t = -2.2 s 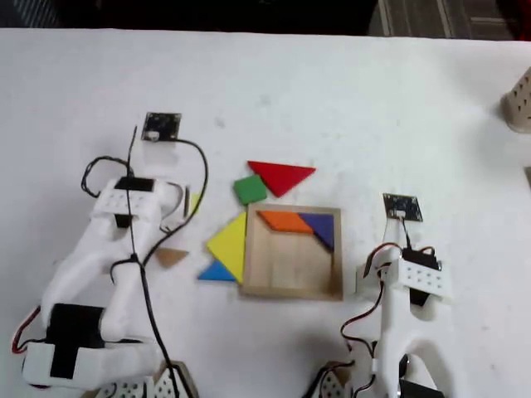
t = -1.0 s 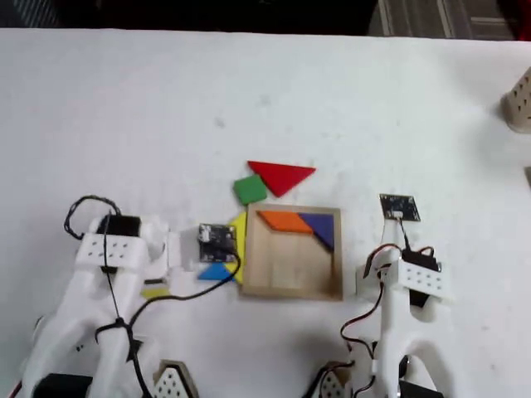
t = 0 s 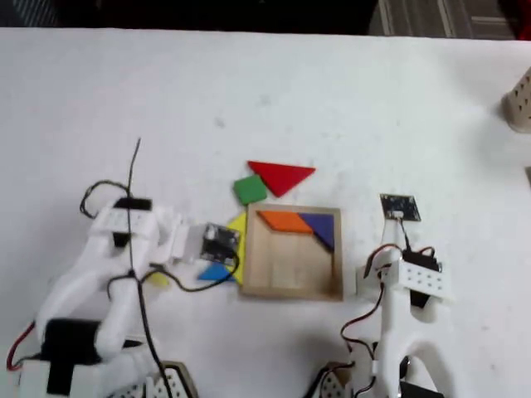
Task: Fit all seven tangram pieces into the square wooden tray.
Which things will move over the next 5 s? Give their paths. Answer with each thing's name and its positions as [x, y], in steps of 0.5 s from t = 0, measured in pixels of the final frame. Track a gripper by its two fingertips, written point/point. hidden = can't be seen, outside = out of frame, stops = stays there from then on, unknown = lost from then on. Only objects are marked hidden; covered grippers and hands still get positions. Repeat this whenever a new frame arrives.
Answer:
small brown triangle: hidden [170, 257] [170, 257] hidden hidden hidden hidden [292, 267] hidden hidden hidden
left gripper: [163, 283]/[168, 251] [164, 279]/[168, 250] [169, 267]/[167, 246] [187, 246]/[175, 236] [224, 247]/[211, 238] [277, 282]/[269, 263] [290, 288]/[282, 260] [275, 283]/[266, 273] [280, 279]/[274, 270] [285, 290]/[278, 281] [289, 296]/[282, 288]

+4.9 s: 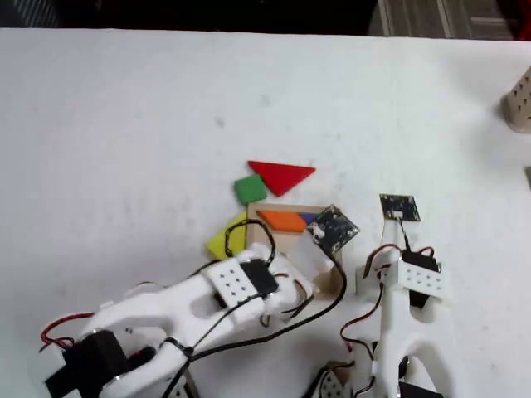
left gripper: [289, 298]/[282, 290] [288, 285]/[281, 277] [287, 271]/[281, 265] [272, 262]/[264, 256] [281, 255]/[273, 249] [284, 254]/[277, 248] [284, 253]/[277, 247] [248, 241]/[239, 236] [198, 226]/[184, 222] [206, 251]/[190, 239] [213, 287]/[201, 262]

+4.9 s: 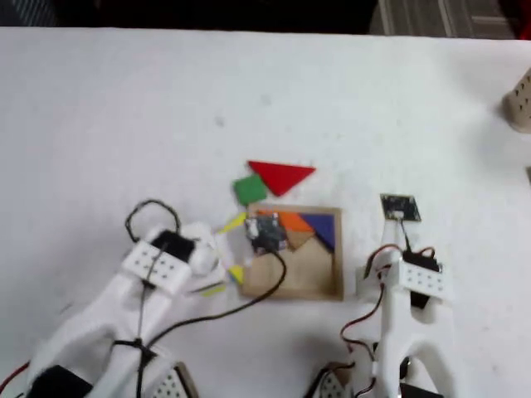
small blue triangle: hidden hidden [202, 265] [201, 261] [200, 258] [194, 265] [188, 272] [183, 278] [177, 279] stops
large yellow triangle: [231, 246] [232, 243] [233, 239] [233, 233] [233, 228] [233, 225] [234, 222] stops
green square: [250, 190] [250, 190] [250, 190] [247, 186] [245, 182] [244, 180] stops
left gripper: [213, 289]/[202, 264] [212, 279]/[197, 257] [210, 268]/[193, 250] [214, 259]/[190, 247] [217, 250]/[186, 244] [211, 257]/[180, 251] [206, 263]/[175, 259] [202, 269]/[170, 265] [213, 287]/[168, 269] [199, 283]/[168, 269] [197, 280]/[168, 267]

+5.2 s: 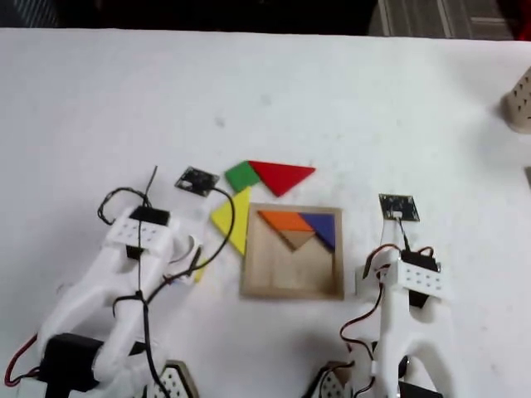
small blue triangle: [176, 274] hidden hidden hidden hidden hidden [316, 280] [316, 280] hidden [319, 269] [318, 265]
left gripper: [197, 279]/[168, 265] [247, 291]/[223, 274] [298, 303]/[279, 282] [302, 315]/[290, 284] [306, 328]/[302, 285] [306, 330]/[301, 286] [302, 319]/[283, 286] [285, 296]/[273, 282] [294, 298]/[287, 289] [300, 291]/[293, 282] [296, 278]/[289, 271]
right gripper: [370, 290]/[380, 293] [372, 291]/[382, 293] [374, 291]/[384, 294] [376, 288]/[386, 291] [378, 285]/[388, 288] [379, 284]/[389, 287] [378, 287]/[388, 289] [402, 288]/[411, 292] [411, 288]/[420, 293] stops

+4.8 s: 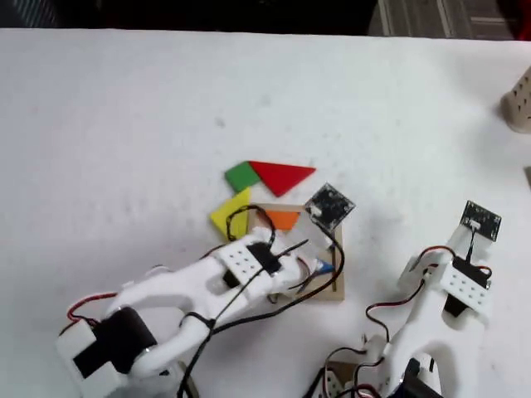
small blue triangle: [318, 265] [317, 265] [316, 264] [315, 262] [315, 262] hidden hidden [329, 274] stops
left gripper: [295, 278]/[288, 270] [298, 278]/[291, 271] [295, 274]/[288, 267] [249, 252]/[240, 247] [178, 225]/[168, 223] [158, 219]/[148, 219] [158, 219]/[148, 219] [158, 219]/[148, 219] [162, 218]/[152, 218] [194, 204]/[175, 211] [246, 181]/[213, 185]
right gripper: [412, 289]/[421, 294] [412, 288]/[421, 292] [412, 287]/[421, 292] [392, 276]/[402, 279] [338, 264]/[347, 263] [302, 275]/[311, 271] [304, 270]/[313, 266] [324, 262]/[334, 259] [334, 266]/[343, 264] [339, 266]/[349, 264] [343, 259]/[353, 258]

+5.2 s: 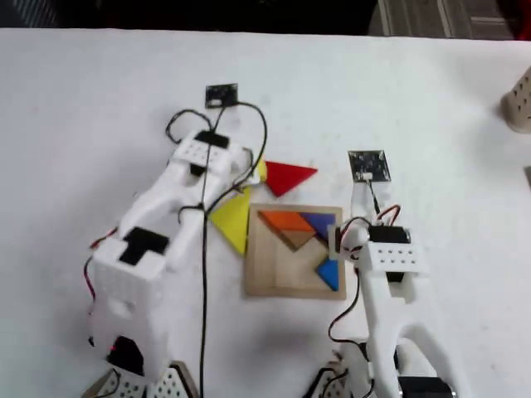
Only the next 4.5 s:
green square: [236, 177] [226, 167] [215, 163] [207, 161] [202, 160] [198, 160] [184, 167] [181, 170] stops
left gripper: [262, 176]/[225, 172] [251, 170]/[214, 164] [240, 163]/[202, 160] [230, 158]/[193, 158] [222, 158]/[189, 158] [215, 158]/[185, 158] [198, 163]/[174, 159] [202, 165]/[169, 162] [202, 176]/[166, 172] [197, 160]/[167, 174]

